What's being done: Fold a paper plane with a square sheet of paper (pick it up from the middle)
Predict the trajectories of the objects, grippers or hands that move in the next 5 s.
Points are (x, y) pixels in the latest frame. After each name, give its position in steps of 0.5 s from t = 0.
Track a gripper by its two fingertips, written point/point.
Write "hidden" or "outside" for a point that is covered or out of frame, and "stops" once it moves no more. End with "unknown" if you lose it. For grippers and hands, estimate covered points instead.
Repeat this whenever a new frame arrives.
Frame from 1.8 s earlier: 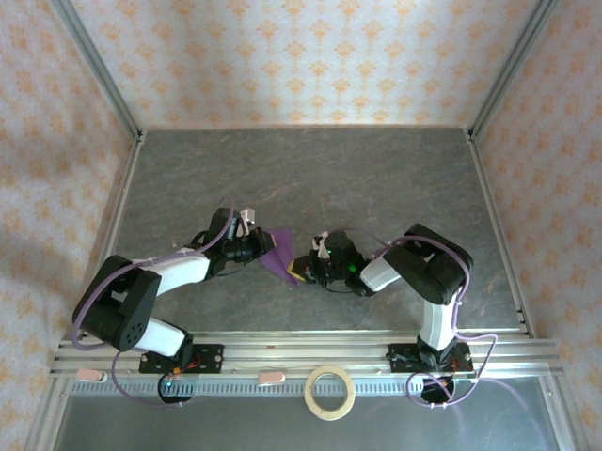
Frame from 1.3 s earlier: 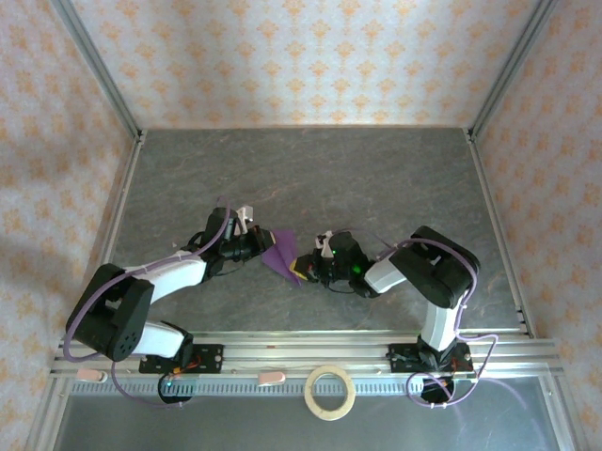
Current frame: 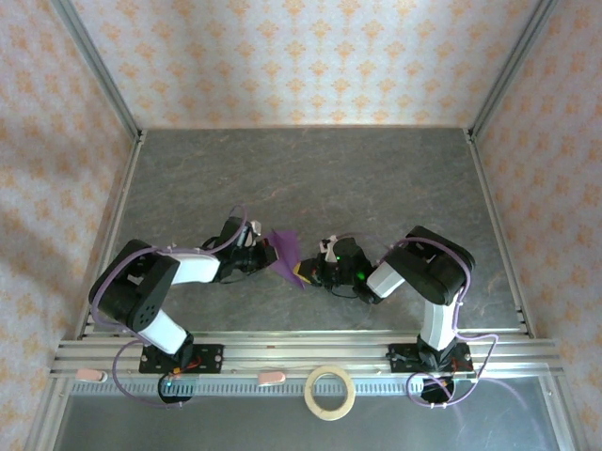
robot's left gripper: (276, 257)/(276, 257) (273, 257)/(274, 257) (275, 250)/(276, 249) (281, 245)/(282, 244) (281, 245)/(282, 244) (282, 243)/(283, 243) (289, 247)/(290, 247) (273, 245)/(275, 244) (287, 255)/(289, 254) stops

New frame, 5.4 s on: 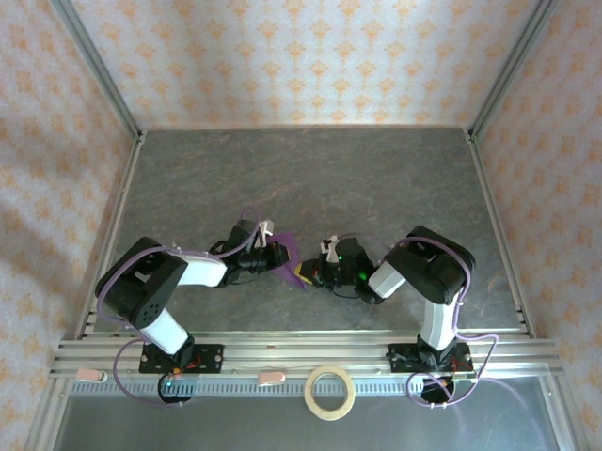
robot's right gripper: (296, 273)/(296, 273) (296, 273)/(296, 273) (297, 272)/(297, 272) (297, 271)/(301, 274) (297, 276)/(299, 277) (300, 280)/(300, 280) (300, 279)/(302, 280) (303, 281)/(304, 281) (304, 280)/(308, 282) (292, 263)/(292, 263) (292, 270)/(292, 270)

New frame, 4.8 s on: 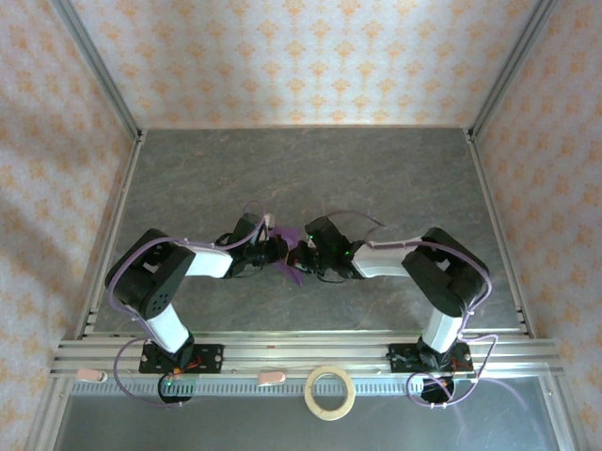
purple folded paper: (285, 254) (287, 255) (287, 255) (288, 255) (288, 256) (288, 256) (286, 257) (285, 260) (291, 266) stops
robot's right gripper: (287, 262)/(287, 262) (295, 272)/(295, 272) (293, 275)/(293, 275) (301, 281)/(301, 281) (290, 275)/(290, 275) (305, 290)/(305, 290) (293, 271)/(293, 271) (290, 274)/(290, 274) (297, 281)/(297, 281) (298, 282)/(298, 282) (295, 275)/(295, 275)

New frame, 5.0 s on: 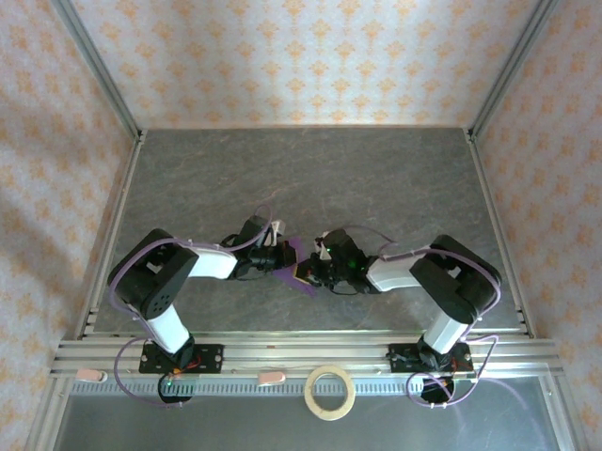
robot's left gripper: (295, 258)/(296, 257) (296, 257)/(297, 257) (296, 257)/(297, 257) (299, 244)/(302, 244) (298, 254)/(298, 254) (289, 254)/(289, 253) (284, 242)/(284, 242) (270, 228)/(271, 227) (275, 231)/(276, 231) (282, 233)/(283, 233) (291, 242)/(292, 242)

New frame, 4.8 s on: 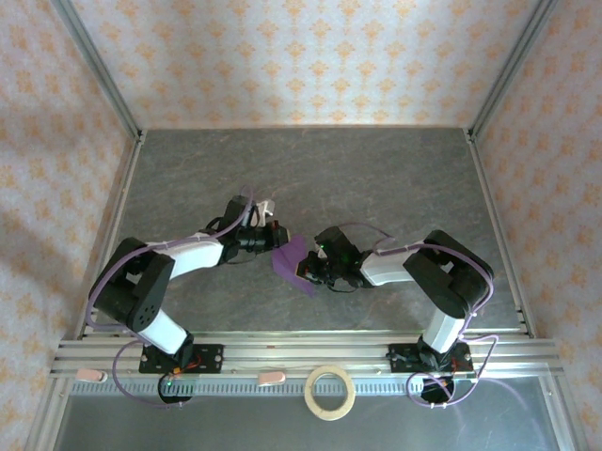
purple folded paper: (293, 262) (293, 262) (293, 262) (296, 261) (297, 260) (301, 263) (305, 265) stops
robot's left gripper: (289, 238)/(289, 237) (290, 244)/(291, 244) (285, 246)/(285, 246) (284, 240)/(284, 240) (286, 233)/(287, 232) (293, 238)/(293, 238) (305, 257)/(306, 257) stops
robot's right gripper: (298, 275)/(298, 275) (298, 275)/(298, 275) (299, 274)/(299, 274) (302, 272)/(302, 272) (303, 271)/(303, 271) (310, 276)/(310, 276) (309, 276)/(309, 276) (308, 272)/(308, 272) (315, 283)/(315, 283) (324, 292)/(324, 292) (314, 291)/(314, 291)

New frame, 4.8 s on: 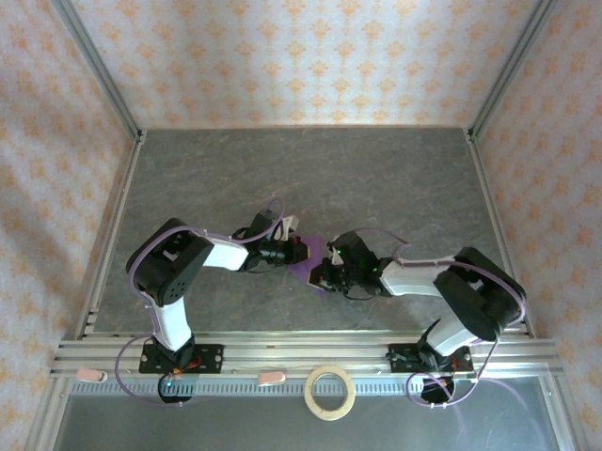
robot's left gripper: (308, 254)/(308, 254) (308, 254)/(308, 254) (308, 254)/(308, 254) (307, 254)/(308, 254) (306, 253)/(307, 253) (309, 253)/(310, 253) (307, 257)/(308, 257) (291, 235)/(291, 235) stops
robot's right gripper: (309, 281)/(309, 281) (323, 301)/(323, 301) (310, 277)/(310, 277) (326, 299)/(326, 299) (312, 270)/(312, 270) (315, 276)/(315, 276) stops

